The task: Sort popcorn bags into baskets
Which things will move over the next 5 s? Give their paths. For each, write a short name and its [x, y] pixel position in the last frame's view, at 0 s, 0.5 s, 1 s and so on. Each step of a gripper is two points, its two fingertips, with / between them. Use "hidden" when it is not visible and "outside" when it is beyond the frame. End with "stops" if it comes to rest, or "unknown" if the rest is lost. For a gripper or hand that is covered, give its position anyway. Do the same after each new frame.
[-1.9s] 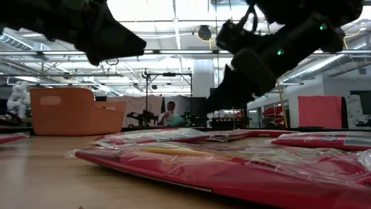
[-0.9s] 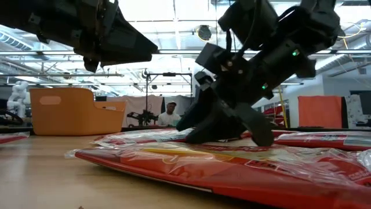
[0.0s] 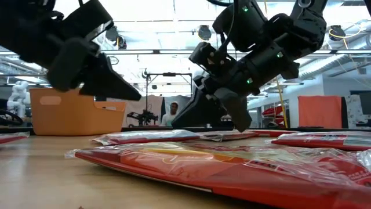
red popcorn bag: [146, 137] [146, 137] [146, 137] [148, 137] [145, 137] [148, 136] [151, 136] [147, 137] [145, 137] [143, 137] [138, 138]
robot's left gripper: [139, 94]/[140, 98] [128, 105]/[128, 114] [129, 106]/[130, 112] [124, 108]/[124, 116] [111, 119]/[105, 130] [113, 124]/[109, 135] [116, 134]/[114, 146] [117, 115]/[112, 125] [101, 131]/[89, 146] [106, 130]/[94, 146] [107, 131]/[93, 148]
robot's right gripper: [174, 126]/[174, 126] [177, 134]/[175, 129] [179, 145]/[174, 136] [177, 139]/[176, 139] [173, 125]/[173, 125] [184, 137]/[184, 132] [186, 140]/[187, 138] [185, 137]/[185, 137] [185, 119]/[185, 119] [185, 142]/[185, 142] [174, 138]/[174, 138]

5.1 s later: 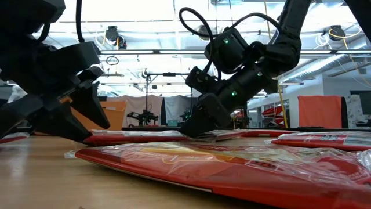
red popcorn bag: [137, 138] [135, 134] [145, 106] [151, 80] [165, 61] [178, 45] [190, 29] [202, 12] [205, 2] [202, 1] [193, 4]
robot's left gripper: [108, 131]/[94, 147] [106, 135]/[104, 138] [121, 109]/[121, 110] [134, 58]/[134, 58] [147, 35]/[147, 35] [153, 40]/[153, 40] [158, 26]/[160, 18] [148, 0]/outside outside outside outside
robot's right gripper: [174, 138]/[174, 138] [175, 139]/[175, 139] [180, 92]/[181, 89] [209, 79]/[206, 75] [219, 46]/[218, 50] [184, 52]/[182, 53] [185, 52]/[184, 52] [197, 20]/[197, 21] outside stops

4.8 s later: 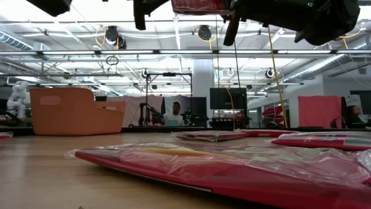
red popcorn bag: [201, 2] [177, 10] [153, 18] [132, 30] [117, 55] [102, 81] [94, 97] [93, 106] hidden hidden hidden
robot's left gripper: outside outside outside [124, 31]/[125, 29] [102, 66]/[103, 65] [97, 82]/[98, 81] [95, 95]/[97, 94] [93, 106]/[95, 106] [88, 108]/[94, 107] [86, 106]/[95, 106] [129, 76]/[134, 75]
robot's right gripper: outside outside outside/[206, 10] [229, 25]/[229, 41] [231, 33]/[230, 48] [232, 38]/[230, 53] [232, 40]/[230, 54] [232, 40]/[230, 54] [232, 42]/[230, 55] [232, 45]/[230, 58] [233, 55]/[232, 66]

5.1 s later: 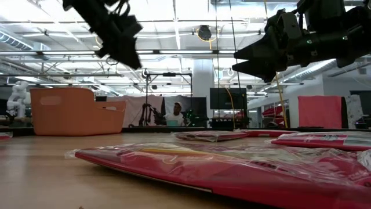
robot's left gripper: [138, 69]/[142, 67] [161, 47]/[165, 44] [179, 48]/[184, 43] [181, 58]/[187, 52] [186, 81]/[193, 75] [186, 82]/[194, 76] [186, 83]/[193, 77] [186, 83]/[193, 77] [188, 87]/[196, 82] [187, 99]/[196, 95] [177, 112]/[186, 110]
robot's right gripper: [233, 55]/[232, 66] [234, 52]/[233, 66] [235, 33]/[233, 51] [235, 34]/[234, 47] [249, 68]/[247, 74] [222, 111]/[221, 102] [214, 134]/[215, 126] [219, 140]/[218, 134] [220, 140]/[220, 140] [220, 111]/[219, 112] [238, 142]/[228, 132]

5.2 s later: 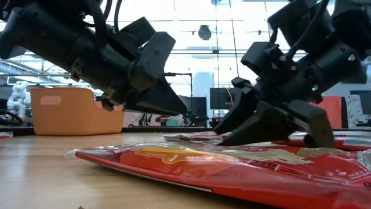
red popcorn bag: [206, 138] [206, 138] [206, 138] [210, 138] [214, 138] [214, 124] [215, 111] [219, 100] [221, 100] [220, 98] [223, 72]
robot's left gripper: [177, 112]/[186, 110] [171, 117]/[179, 115] [154, 134]/[168, 133] [156, 132]/[168, 144] [175, 145]/[177, 149] [175, 131]/[175, 131] [173, 93]/[173, 93] [178, 85]/[178, 85] [181, 87]/[181, 88] [178, 93]/[187, 89] [149, 52]/[162, 30]
robot's right gripper: [226, 151]/[219, 140] [220, 137]/[219, 137] [225, 140]/[225, 140] [226, 141]/[226, 141] [227, 142]/[227, 142] [240, 116]/[239, 115] [238, 79]/[237, 79] [237, 106]/[231, 87] [228, 107]/[226, 101] [227, 105]/[227, 102] [234, 90]/[233, 86]

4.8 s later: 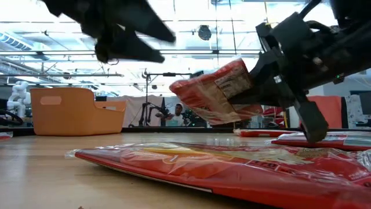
red popcorn bag: [217, 93] [233, 40] [216, 15] [197, 2] [200, 1] [203, 0] hidden hidden hidden hidden hidden
robot's left gripper: [164, 61]/[174, 42] [156, 35]/[166, 15] [163, 22]/outside [179, 29]/[184, 15] [172, 9]/outside outside [170, 12]/outside [174, 11]/outside outside outside outside
robot's right gripper: [229, 100]/[228, 97] [238, 50]/[237, 46] [228, 20]/[228, 15] [214, 4]/outside outside [219, 2]/outside outside outside outside outside [196, 14]/outside

